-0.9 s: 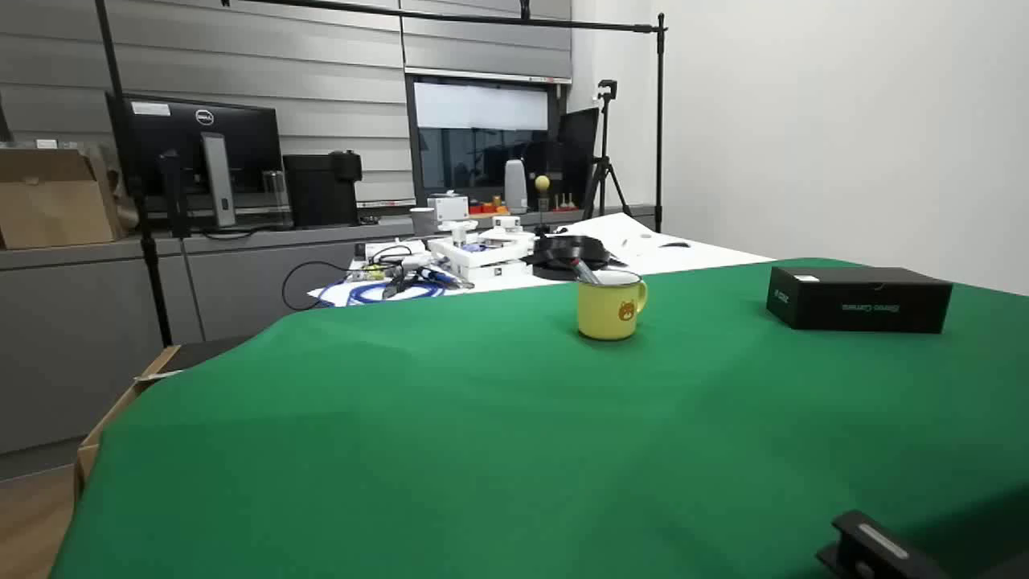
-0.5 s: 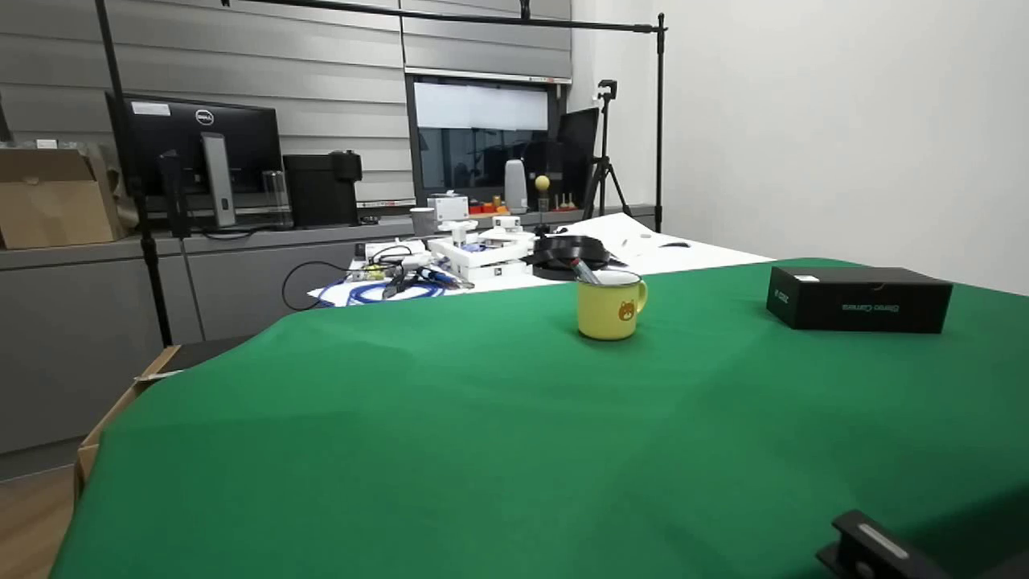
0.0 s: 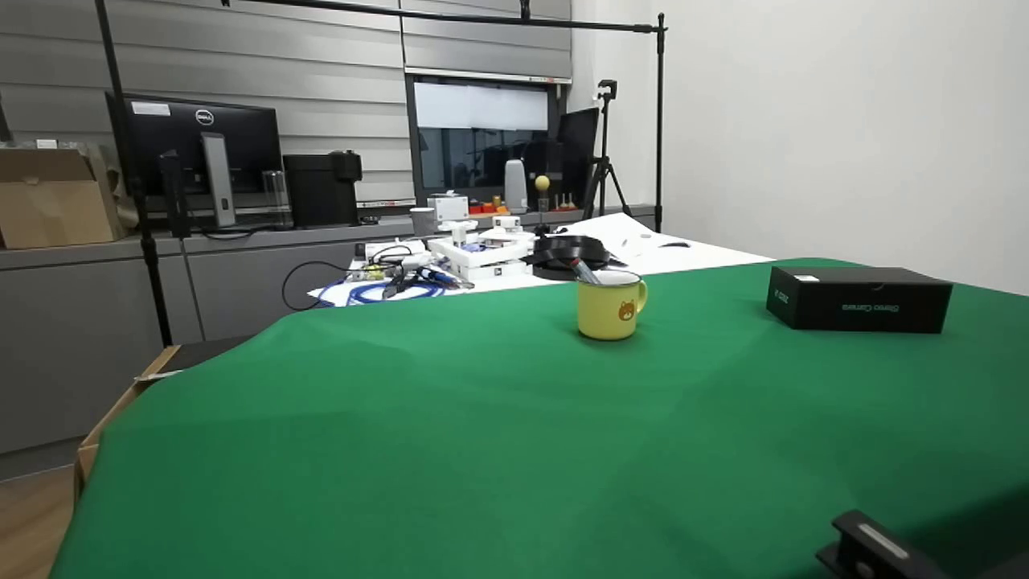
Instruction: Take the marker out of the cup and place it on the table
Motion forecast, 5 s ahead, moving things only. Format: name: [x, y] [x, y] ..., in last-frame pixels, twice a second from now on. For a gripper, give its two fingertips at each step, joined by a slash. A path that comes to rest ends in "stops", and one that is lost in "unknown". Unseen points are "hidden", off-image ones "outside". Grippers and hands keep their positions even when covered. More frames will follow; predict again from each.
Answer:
gripper: outside [785, 39]/[732, 45] [717, 132]/[686, 138] [671, 197]/[644, 206] [664, 200]/[637, 208] [664, 202]/[637, 210] [662, 204]/[645, 212] [654, 212]/[645, 222] [624, 231]/[613, 244] [605, 243]/[593, 259] [598, 254]/[584, 270]

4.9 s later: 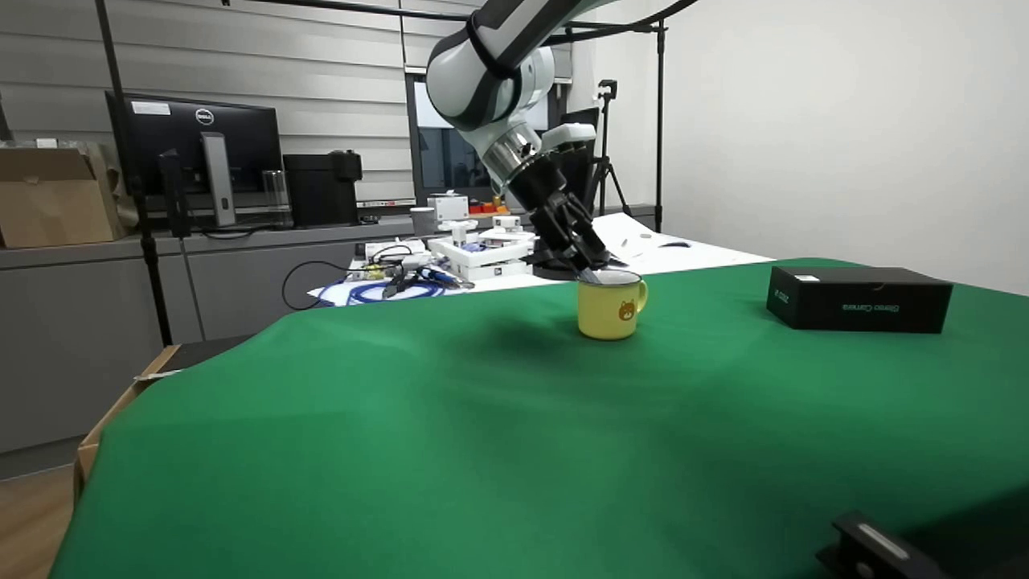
gray marker with red cap: [605, 296] [605, 296] [606, 296] [610, 274] [626, 253] [648, 231] [673, 286] [689, 319] [688, 329] [683, 339] [682, 354]
gripper: [599, 253]/[585, 268] [598, 265]/[588, 277] [595, 272]/[591, 276] [598, 257]/[594, 261] [606, 214]/[602, 216] [626, 199]/[623, 200] [642, 262]/[641, 265] [663, 305]/[663, 309] [659, 306]/[659, 310] [649, 321]/[651, 325] [646, 333]/[649, 341]

